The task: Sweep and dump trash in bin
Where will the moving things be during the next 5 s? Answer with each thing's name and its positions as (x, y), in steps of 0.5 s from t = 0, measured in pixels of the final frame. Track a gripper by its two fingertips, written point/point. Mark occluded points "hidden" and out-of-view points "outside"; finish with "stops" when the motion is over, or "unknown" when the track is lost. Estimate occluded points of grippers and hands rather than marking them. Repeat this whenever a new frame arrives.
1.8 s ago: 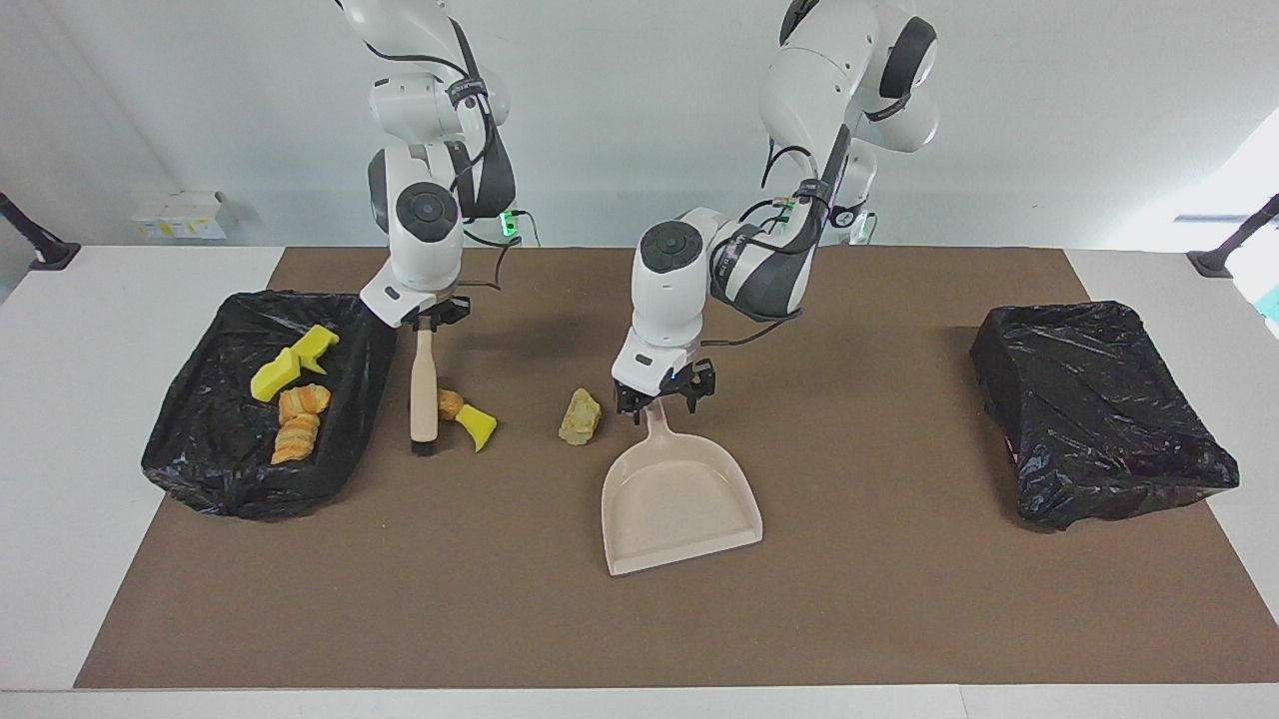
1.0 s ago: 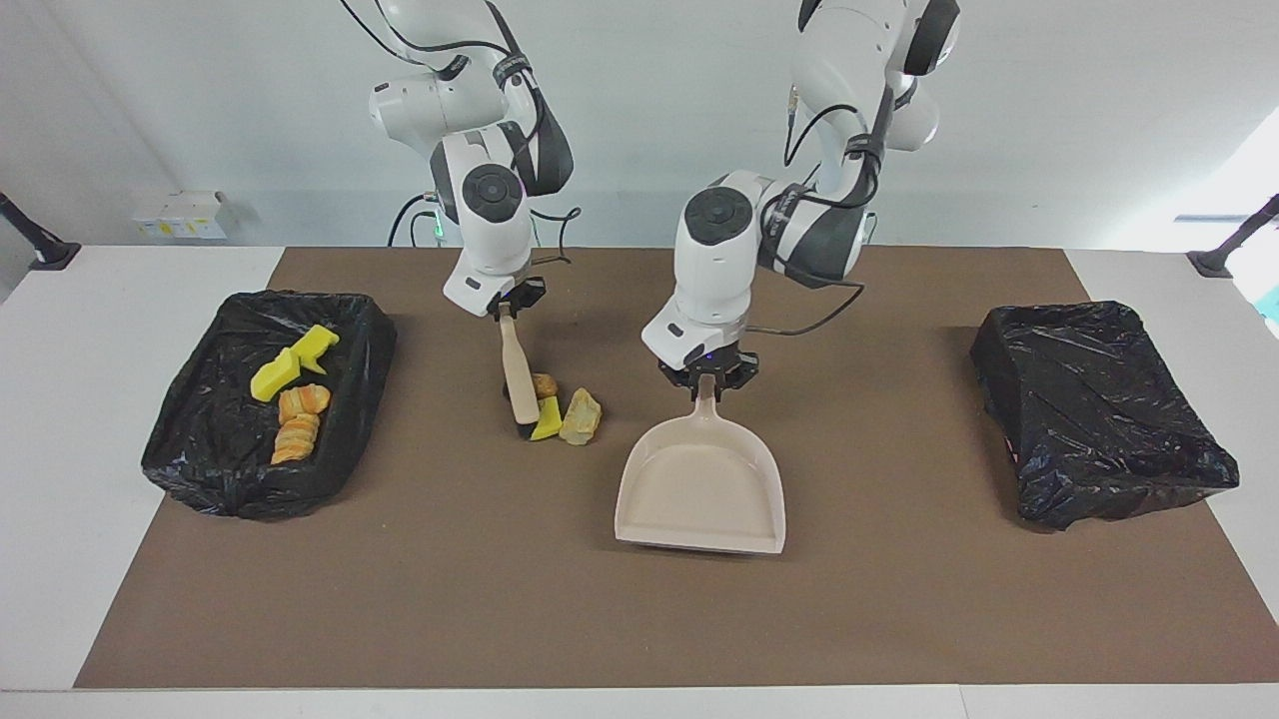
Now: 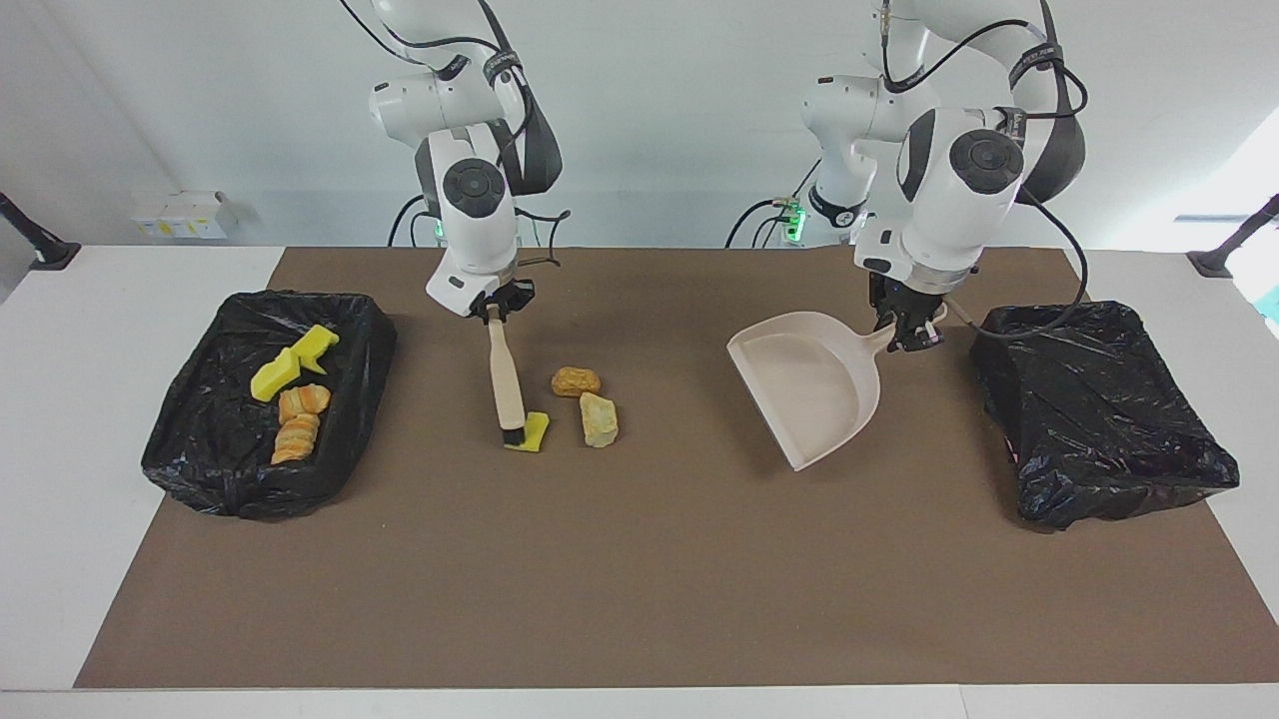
beige hand brush: (506, 377) (502, 371) (506, 369) (539, 381) (580, 386) (634, 372) (673, 355) (653, 322) (645, 299) (665, 294) (674, 299)
beige dustpan: (811, 383) (768, 387) (755, 388) (739, 389) (727, 389) (728, 390) (730, 392) (757, 411) (830, 414) (925, 409) (1051, 395)
yellow-green sponge piece: (528, 431) (522, 435) (526, 434) (558, 424) (598, 414) (657, 400) (699, 390) (729, 407) (799, 414) (892, 415) (1018, 409)
golden-brown nugget: (576, 382) (576, 382) (577, 381) (588, 380) (609, 377) (672, 371) (747, 381) (781, 400) (850, 396) (935, 385) (1045, 371)
pale bread chunk: (598, 419) (598, 419) (598, 419) (604, 419) (624, 416) (684, 405) (723, 408) (756, 429) (839, 433) (941, 430) (1070, 416)
robot's left gripper: (883, 333)/(894, 349) (828, 348)/(836, 363) (793, 348)/(802, 362) (792, 349)/(801, 362) (792, 349)/(801, 363) (795, 350)/(804, 363) (794, 350)/(804, 363) (802, 356)/(814, 367) (882, 344)/(900, 353) (982, 324)/(1004, 330) (1091, 300)/(1114, 303)
robot's right gripper: (488, 321)/(502, 319) (486, 312)/(501, 311) (447, 336)/(462, 335) (510, 336)/(524, 335) (573, 335)/(586, 334) (646, 321)/(659, 319) (680, 309)/(694, 306) (637, 265)/(651, 263) (635, 245)/(648, 245) (662, 251)/(675, 250) (660, 255)/(679, 254)

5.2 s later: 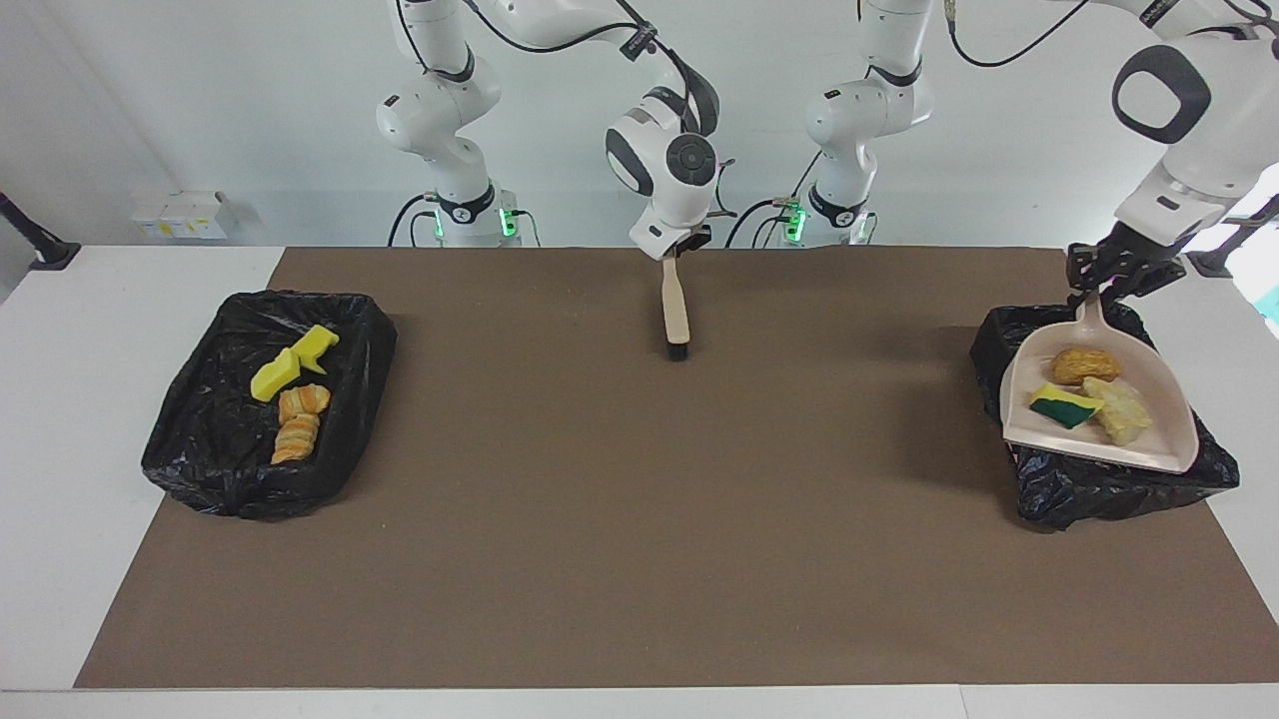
beige dustpan: (1097, 389) (1161, 364) (1165, 352) (1173, 348) (1209, 334) (1188, 355) (1090, 377) (865, 415) (784, 433) (701, 459) (685, 472)
yellow-green sponge piece: (1065, 405) (1129, 376) (1119, 356) (1050, 365) stops
golden-brown nugget: (1085, 365) (1157, 340) (1171, 338) (1096, 369) (1104, 364) (1103, 369) hidden (1103, 369) stops
pale bread chunk: (1117, 409) (1183, 384) (1165, 378) (1104, 413) stops
robot's left gripper: (1120, 290)/(1142, 293) (1187, 273)/(1212, 277) (1218, 264)/(1243, 273) (1237, 261)/(1261, 272) outside (1240, 271)/(1268, 282) (1058, 300)/(1084, 308) (857, 332)/(879, 336) (723, 376)/(743, 378) (685, 387)/(704, 388) (674, 402)/(692, 402)
robot's right gripper: (655, 254)/(685, 253) (644, 253)/(693, 251) (607, 242)/(662, 241) (499, 252)/(562, 244) (383, 263)/(455, 256) (281, 265)/(360, 262) (294, 256)/(366, 259) stops

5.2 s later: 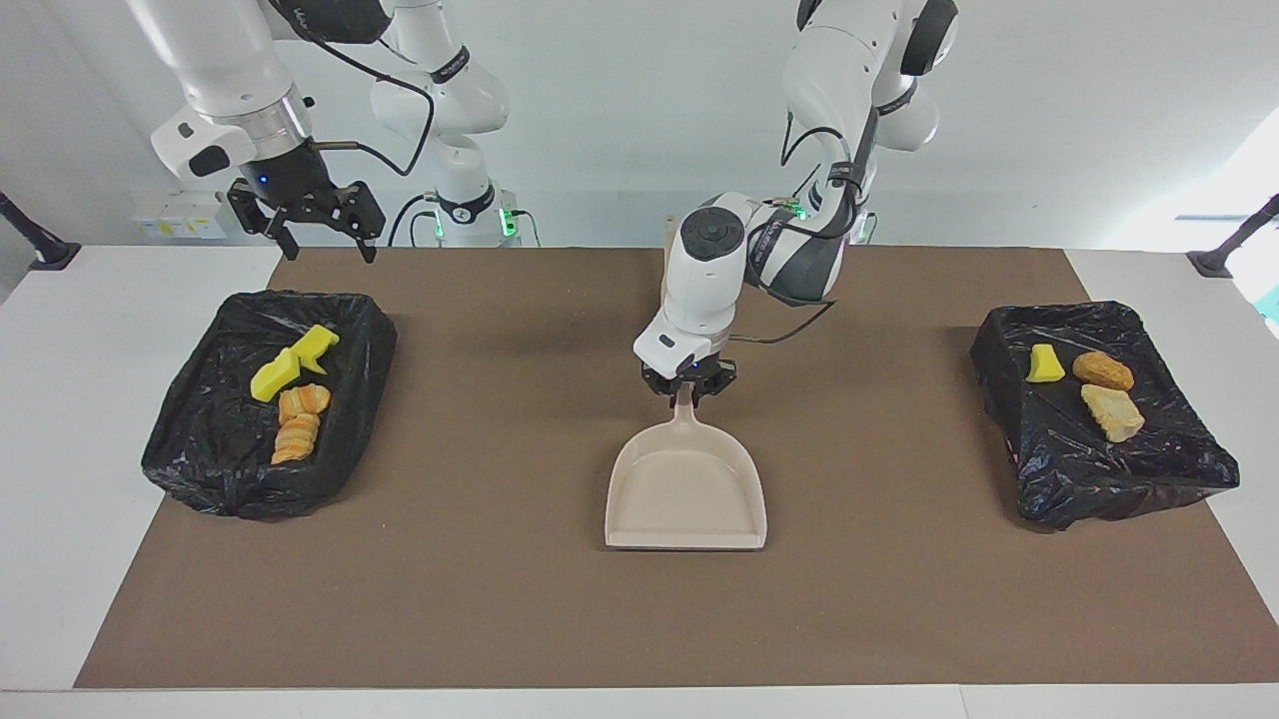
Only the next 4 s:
robot's left gripper: (675, 405)/(694, 405) (676, 411)/(695, 411) (669, 411)/(717, 410) (762, 393)/(820, 383) (878, 337)/(939, 331) (952, 310)/(1015, 308) (993, 266)/(1059, 264) (1009, 211)/(1079, 209) (1005, 208)/(1075, 206)

